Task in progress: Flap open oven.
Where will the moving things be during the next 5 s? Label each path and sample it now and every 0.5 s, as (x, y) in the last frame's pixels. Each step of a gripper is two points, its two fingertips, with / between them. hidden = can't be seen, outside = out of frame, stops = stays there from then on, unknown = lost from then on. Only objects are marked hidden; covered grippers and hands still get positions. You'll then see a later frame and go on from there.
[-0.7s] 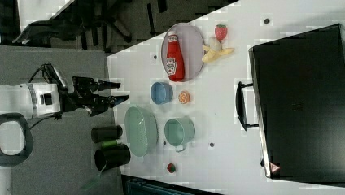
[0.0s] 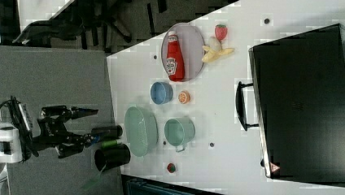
oven door with black handle: (253, 107) (253, 107) (253, 107) (253, 107) (253, 107) (253, 107) (253, 107) (251, 106) (250, 106) (247, 105) (244, 105)
black robot gripper: (98, 112)/(100, 138) (120, 116)/(122, 134) (141, 121)/(144, 130) (175, 122)/(176, 126) (223, 117)/(220, 121) (244, 114)/(238, 117) (252, 112)/(244, 114) (252, 110)/(244, 112) (248, 108)/(242, 110) (241, 106)/(237, 108) (232, 106)/(231, 107)

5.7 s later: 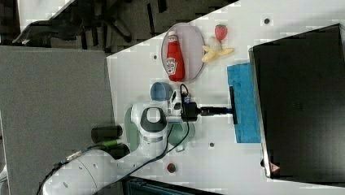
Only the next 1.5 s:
black robot gripper: (233, 110)/(232, 112) (201, 108)/(201, 110) (169, 106)/(170, 109) (141, 103)/(143, 107)

